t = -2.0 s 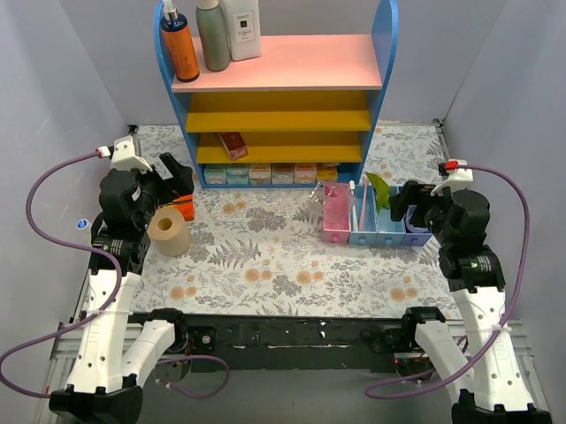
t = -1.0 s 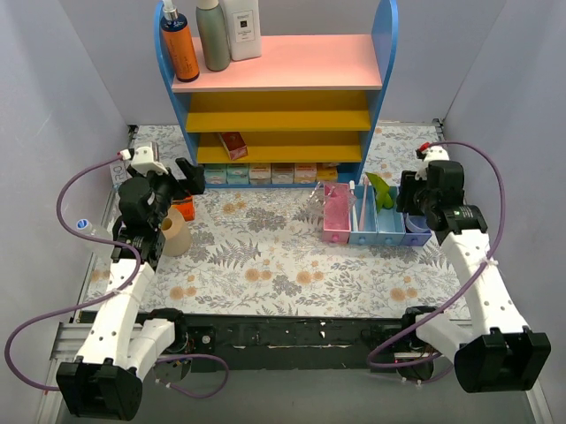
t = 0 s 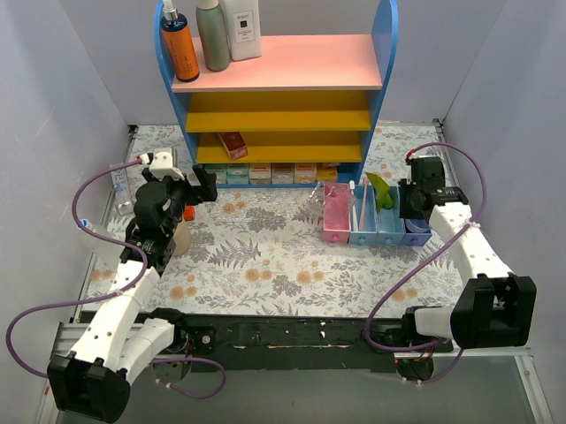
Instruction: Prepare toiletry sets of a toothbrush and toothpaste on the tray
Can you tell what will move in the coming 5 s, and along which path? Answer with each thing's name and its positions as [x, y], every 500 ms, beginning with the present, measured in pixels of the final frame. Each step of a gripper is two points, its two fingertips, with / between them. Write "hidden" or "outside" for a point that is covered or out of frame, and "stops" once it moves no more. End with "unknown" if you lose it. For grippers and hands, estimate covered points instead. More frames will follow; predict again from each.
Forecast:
clear cup with brown base: [417, 221] [417, 221] [417, 221] [416, 218] [413, 211] [410, 204] [365, 202] [297, 208] [268, 217] [261, 221] [258, 225]
clear textured plastic tray: [317, 202] [317, 202] [317, 202] [317, 202] [317, 202] [317, 202] [316, 204] [312, 212] [310, 218] stops
robot's left gripper: [181, 174]/[214, 172] [184, 174]/[217, 173] [186, 176]/[219, 176] [189, 176]/[222, 176] [188, 175]/[221, 175] [188, 176]/[221, 175] [192, 180]/[224, 177] [216, 182]/[243, 178] [234, 193]/[255, 188] [240, 199]/[259, 194] [247, 203]/[259, 202]
robot's right gripper: [404, 213]/[411, 214] [405, 214]/[410, 214] [409, 216]/[409, 216] [411, 214]/[411, 214] [418, 204]/[418, 204] [415, 198]/[415, 198] [370, 184]/[370, 184] [289, 207]/[289, 207] [267, 215]/[267, 215] [259, 221]/[259, 221] [258, 225]/[258, 225]

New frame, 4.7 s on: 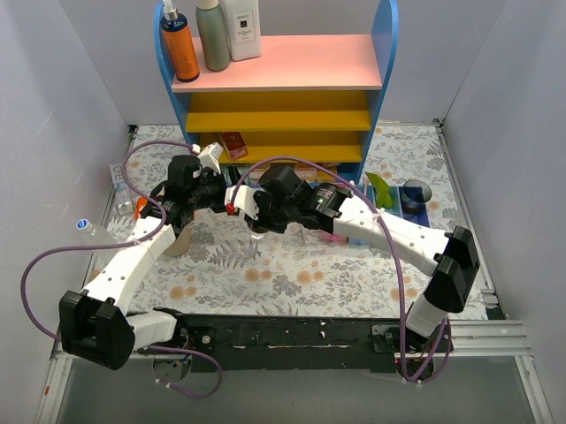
clear cup with brown base: [258, 223] [258, 226] hidden hidden hidden [251, 215] [238, 208] [224, 199] [219, 194] stops
robot's left gripper: [244, 202]/[260, 198] [248, 207]/[258, 206] [253, 211]/[257, 211] [257, 216]/[259, 216] [253, 216]/[255, 216] [248, 213]/[250, 213] [222, 201]/[224, 201] [208, 183]/[211, 184] stops
robot's right gripper: [259, 223]/[259, 223] [258, 226]/[258, 226] [258, 229]/[258, 229] [260, 231]/[260, 231] [262, 232]/[263, 216] [266, 228]/[275, 201] [294, 217]/[309, 193] [315, 211]/[334, 188] [320, 206]/[340, 186] stops

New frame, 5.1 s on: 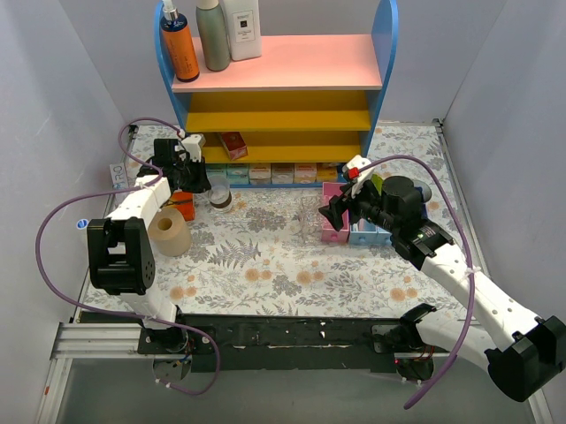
robot's left gripper: [209, 186]/[211, 187] [209, 186]/[211, 187] [209, 188]/[211, 189] [209, 189]/[211, 190] [209, 191]/[212, 191] [209, 191]/[214, 191] [212, 189]/[217, 189] [213, 189]/[220, 189] [210, 187]/[222, 188] [206, 182]/[221, 183] [202, 177]/[220, 178]

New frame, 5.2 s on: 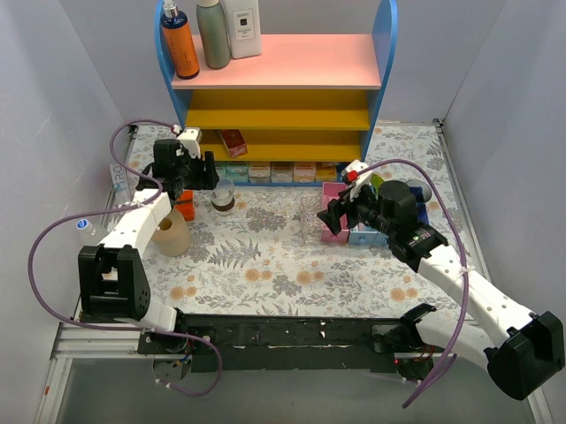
robot's left gripper: [199, 176]/[218, 178] [203, 167]/[223, 171] [216, 165]/[236, 172] stops
robot's right gripper: [318, 212]/[338, 195] [321, 213]/[339, 200] [303, 237]/[320, 229] [300, 239]/[317, 234] [297, 237]/[313, 232] [297, 234]/[314, 229] [299, 234]/[312, 230] [302, 229]/[309, 228] [305, 227]/[307, 227] [307, 225]/[307, 225] [310, 221]/[310, 221]

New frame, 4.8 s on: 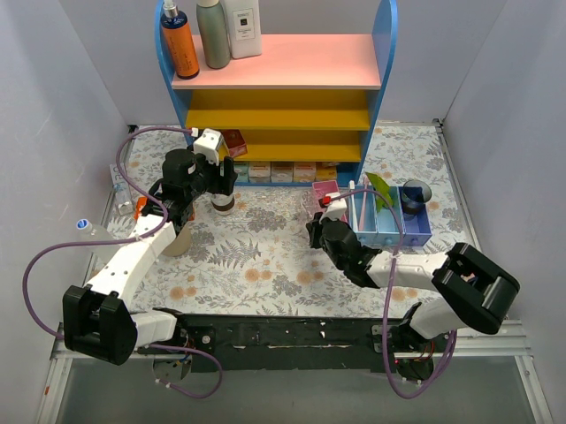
clear textured plastic tray: [312, 209] [313, 205] [314, 203] [316, 200] [305, 200] [295, 199] [295, 199] [296, 201] [298, 206] [296, 207] [286, 204]
robot's left gripper: [217, 167]/[237, 174] [219, 169]/[239, 176] [222, 170]/[242, 177] [229, 171]/[248, 179] [253, 174]/[269, 186] [274, 184]/[288, 197] [277, 191]/[289, 201] [283, 197]/[287, 200] [285, 201]/[289, 203] [285, 205]/[288, 206] [274, 203]/[277, 203]
robot's right gripper: [309, 223]/[309, 223] [312, 220]/[312, 220] [311, 219]/[311, 219] [313, 218]/[313, 218] [304, 209]/[304, 209] [300, 214]/[300, 214] [302, 211]/[302, 211] [303, 215]/[303, 215] [306, 217]/[306, 217] [309, 210]/[317, 207] [315, 204]/[325, 200]

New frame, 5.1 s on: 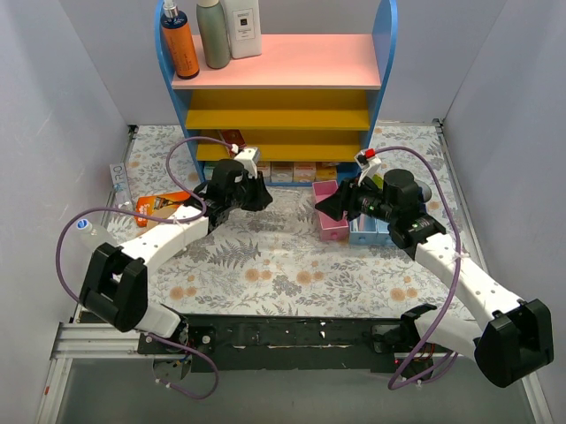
clear textured plastic tray: [283, 203] [272, 200] [266, 200] [264, 199] [264, 200] [266, 200] stops
robot's left gripper: [268, 198]/[272, 198] [259, 192]/[263, 192] [255, 193]/[259, 193] [252, 192]/[255, 192] [252, 193]/[255, 192] [249, 192]/[256, 191] [248, 189]/[258, 189] [248, 185]/[260, 184] [270, 189]/[281, 189] [266, 195]/[275, 194] [265, 204]/[273, 203]
robot's right gripper: [316, 204]/[326, 200] [317, 208]/[327, 204] [318, 211]/[328, 207] [319, 212]/[328, 208] [319, 212]/[329, 209] [319, 214]/[329, 211] [319, 216]/[329, 213] [322, 216]/[333, 212] [328, 214]/[339, 210] [330, 218]/[342, 213] [332, 223]/[344, 218]

